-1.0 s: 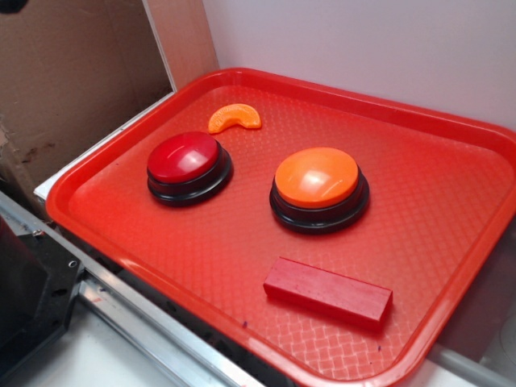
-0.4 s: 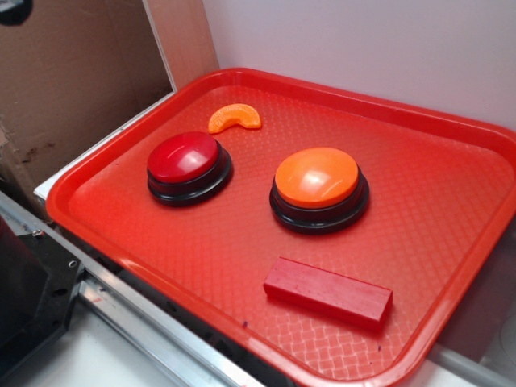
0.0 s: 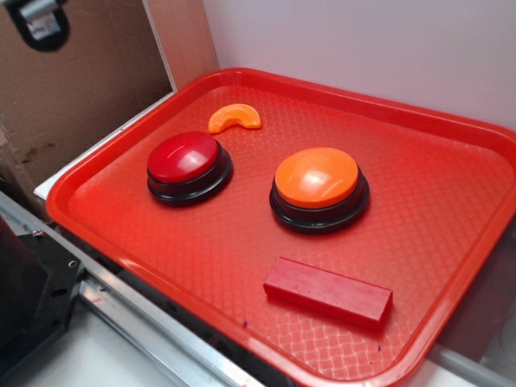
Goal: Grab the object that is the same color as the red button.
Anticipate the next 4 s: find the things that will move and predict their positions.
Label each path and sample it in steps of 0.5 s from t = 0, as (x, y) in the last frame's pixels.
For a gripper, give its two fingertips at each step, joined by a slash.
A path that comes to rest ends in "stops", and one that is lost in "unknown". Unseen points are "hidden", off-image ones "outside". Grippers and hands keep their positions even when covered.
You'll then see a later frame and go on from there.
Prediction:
red rectangular block: (328, 293) (328, 293) (328, 293) (328, 293) (328, 293) (328, 293) (319, 272) (276, 208) (220, 129)
robot's right gripper: (46, 9)/(64, 39) (165, 38)/(142, 90) (281, 115)/(238, 173) (337, 209)/(289, 269) (348, 264)/(307, 325) (363, 282)/(328, 343) (360, 288)/(337, 332) (307, 194)/(296, 240) (197, 80)/(208, 114)

